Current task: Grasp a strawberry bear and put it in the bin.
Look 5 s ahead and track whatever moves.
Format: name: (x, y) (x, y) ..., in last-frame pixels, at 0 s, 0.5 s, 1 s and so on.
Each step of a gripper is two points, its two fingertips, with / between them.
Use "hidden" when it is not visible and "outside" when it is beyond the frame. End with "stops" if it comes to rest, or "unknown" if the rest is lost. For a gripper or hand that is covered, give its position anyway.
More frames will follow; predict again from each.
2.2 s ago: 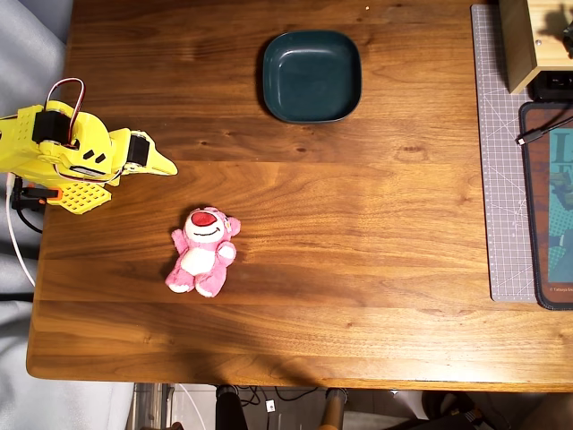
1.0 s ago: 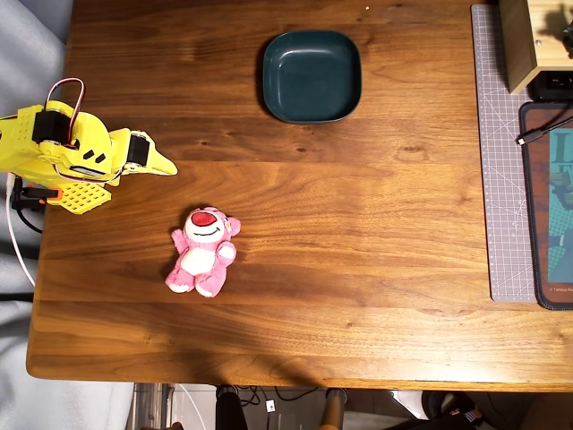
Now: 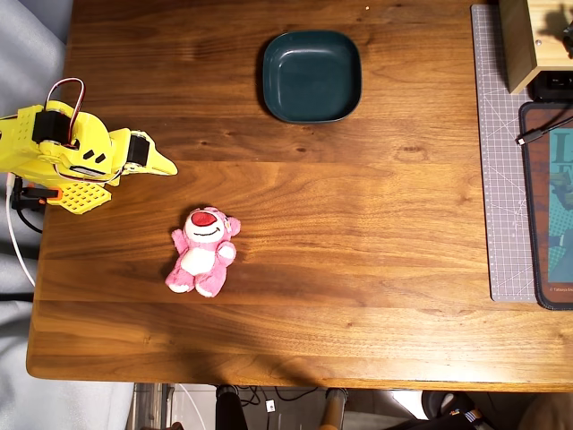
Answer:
yellow robot gripper: (176, 170)/(174, 173) (183, 179)/(177, 182) (189, 187)/(181, 190) (202, 191)/(182, 193) (221, 196)/(177, 197) (215, 236)/(160, 228) (237, 229)/(177, 224) (253, 259)/(189, 247) (250, 268)/(186, 253) (243, 270)/(181, 254) (242, 273)/(182, 256)

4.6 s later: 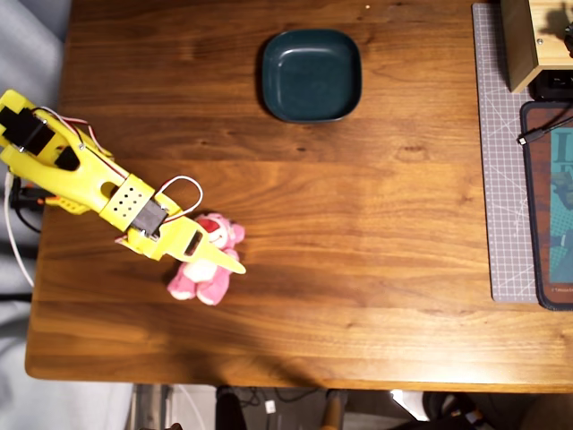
pink plush bear: (206, 258) (207, 259) (202, 256) (219, 183) (236, 109) (252, 36) (316, 64) (310, 34) (319, 41) (333, 44) (338, 48)
yellow robot gripper: (244, 271)/(182, 254) (242, 273)/(183, 256) (228, 266)/(184, 256) (240, 186)/(203, 188) (251, 107)/(222, 120) (262, 27)/(242, 52) (327, 52)/(302, 74) (318, 21)/(296, 47) (329, 27)/(305, 54) (356, 12)/(317, 59) (331, 56)/(315, 78)

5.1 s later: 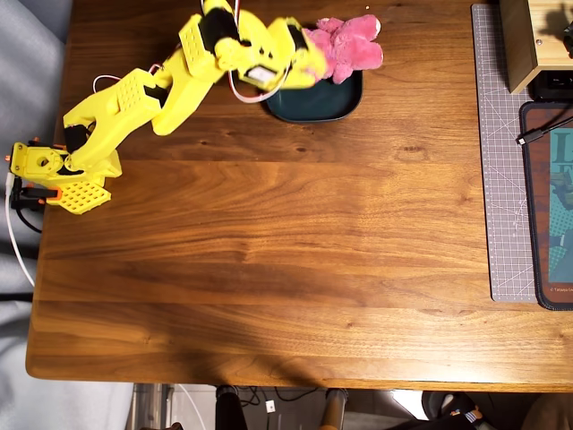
yellow robot gripper: (323, 68)/(313, 82) (240, 108)/(233, 117) (173, 144)/(169, 148) (174, 158)/(171, 162) (176, 172)/(173, 175) stops

